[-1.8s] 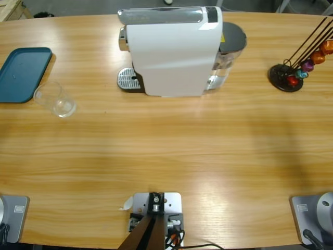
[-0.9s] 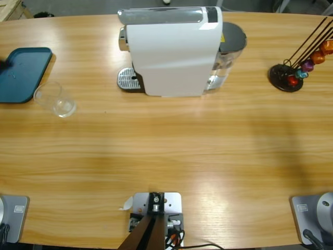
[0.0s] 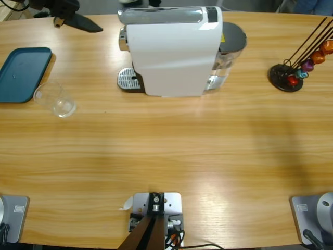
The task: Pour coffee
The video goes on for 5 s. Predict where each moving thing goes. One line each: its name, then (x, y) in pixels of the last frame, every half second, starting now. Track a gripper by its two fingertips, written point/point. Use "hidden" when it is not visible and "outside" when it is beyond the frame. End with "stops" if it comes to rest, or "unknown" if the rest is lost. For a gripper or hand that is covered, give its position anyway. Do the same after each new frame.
silver coffee machine lever: (160, 16) (160, 16) (161, 15) (176, 11) (197, 5) stops
robot's left gripper: (93, 19)/outside (104, 12)/outside (116, 8)/(116, 8) (115, 2)/(115, 2) outside outside/(37, 16) outside outside outside outside outside
robot's right gripper: outside outside outside outside outside outside (328, 57)/outside (330, 54)/outside (330, 53)/outside outside outside

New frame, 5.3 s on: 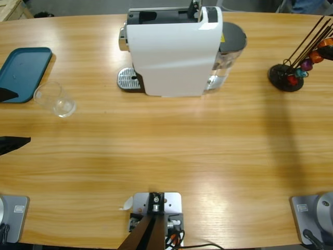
orange coffee capsule: (326, 45) (329, 40) hidden (287, 20) (182, 13) (129, 4) (140, 7) hidden hidden hidden hidden
robot's left gripper: outside/(4, 141) outside/(8, 146) (0, 105)/(9, 150) outside/(2, 159) outside outside outside outside outside outside outside
robot's right gripper: outside outside outside (308, 31)/(308, 31) outside outside (154, 7)/(154, 7) (150, 30)/outside (122, 43)/(131, 16) (219, 7)/(219, 7) outside

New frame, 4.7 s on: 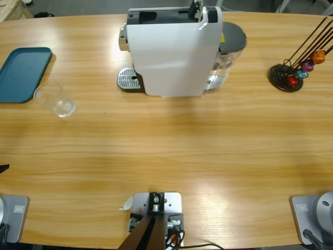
silver coffee machine lever: (199, 5) (199, 5) (192, 5) (184, 5) (173, 6) (161, 9) (159, 14) stops
robot's left gripper: outside outside outside outside outside outside outside outside outside (11, 78)/(37, 97) (35, 89)/(54, 102)
robot's right gripper: outside outside outside outside outside outside (144, 8)/(144, 8) (121, 11)/(164, 18) outside (229, 31)/(273, 9) (231, 62)/(270, 36)

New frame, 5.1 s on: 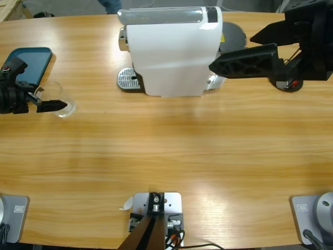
clear glass cup: (55, 99) (63, 83) (91, 60) (116, 68) (120, 68) stops
robot's left gripper: (40, 92)/(52, 101) (52, 98)/(52, 98) (86, 51)/(86, 51) (113, 63)/(113, 63) (118, 61)/(118, 61) (114, 52)/(124, 75) (94, 49)/(107, 71) (33, 73)/(51, 89) (20, 85)/(40, 97) stops
robot's right gripper: (232, 61)/(270, 36) (230, 67)/(268, 43) (229, 72)/(264, 52) (229, 64)/(265, 45) (229, 63)/(266, 45) (229, 63)/(266, 45) (233, 56)/(266, 37) outside outside outside outside

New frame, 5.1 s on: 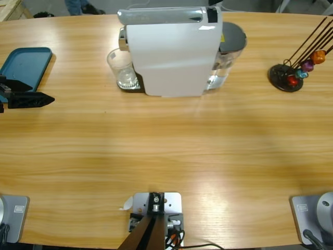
robot's left gripper: (19, 86)/(39, 98) (19, 86)/(40, 98) (19, 86)/(40, 99) (19, 86)/(40, 99) (20, 86)/(40, 99) (20, 86)/(42, 101) (7, 87)/(29, 107) outside outside outside outside/(11, 92)
robot's right gripper: outside outside outside outside (220, 3)/(220, 3) outside (296, 46)/(331, 20) (322, 103)/outside outside outside outside

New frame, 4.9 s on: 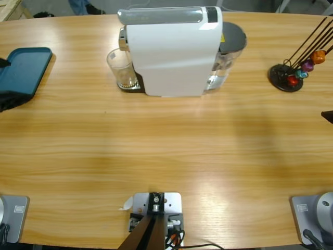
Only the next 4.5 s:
robot's left gripper: outside/(7, 97) outside/(13, 80) (7, 57)/(30, 88) (15, 60)/(38, 91) (21, 62)/(42, 93) (23, 62)/(45, 93) (25, 62)/(47, 92) stops

